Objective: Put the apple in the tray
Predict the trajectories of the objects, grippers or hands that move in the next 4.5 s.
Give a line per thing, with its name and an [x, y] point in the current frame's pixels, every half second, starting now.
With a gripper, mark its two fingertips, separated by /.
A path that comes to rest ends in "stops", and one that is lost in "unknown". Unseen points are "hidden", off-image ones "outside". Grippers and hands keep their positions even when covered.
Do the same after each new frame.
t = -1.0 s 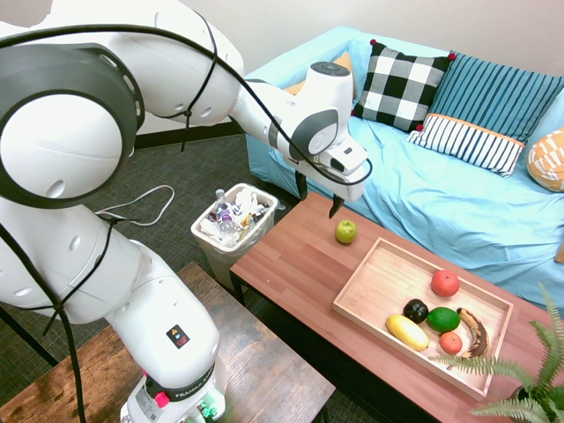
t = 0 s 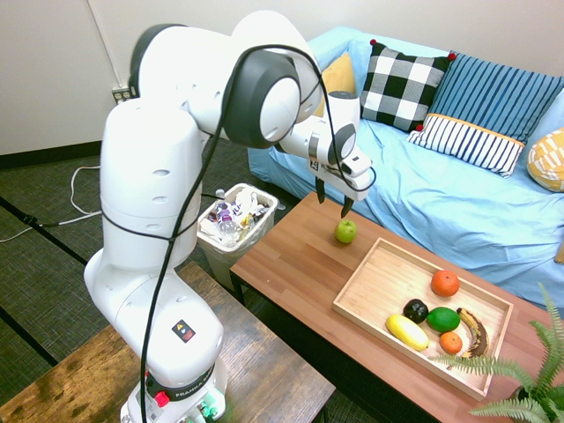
green apple: [345, 231] [345, 231] [345, 231] [347, 228] [350, 223] [361, 233] [377, 252] [393, 272] [397, 278] [396, 281]
gripper: [345, 215]/[325, 201] [354, 233]/[337, 219] [351, 242]/[335, 228] [350, 239]/[336, 228] [351, 234]/[339, 224] [366, 229]/[353, 217] [391, 261]/[380, 246] [396, 284]/[387, 267] [395, 288]/[386, 271] [401, 294]/[388, 271]

